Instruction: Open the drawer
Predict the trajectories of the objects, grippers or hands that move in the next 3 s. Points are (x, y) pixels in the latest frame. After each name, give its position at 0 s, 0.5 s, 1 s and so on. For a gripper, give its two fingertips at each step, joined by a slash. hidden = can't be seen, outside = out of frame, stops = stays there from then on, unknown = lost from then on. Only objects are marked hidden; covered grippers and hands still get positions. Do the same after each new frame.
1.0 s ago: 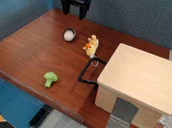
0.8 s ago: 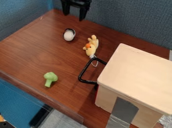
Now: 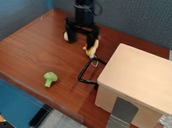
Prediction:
wooden drawer with red front and black handle: (118, 83) (118, 83) (118, 83) (101, 74) (89, 69) stops
black robot gripper: (72, 42)/(89, 49) (77, 60)/(93, 68) (76, 71)/(88, 77) (64, 66)/(70, 69) (55, 62)/(59, 64) (54, 55)/(62, 58) (52, 42)/(67, 48)

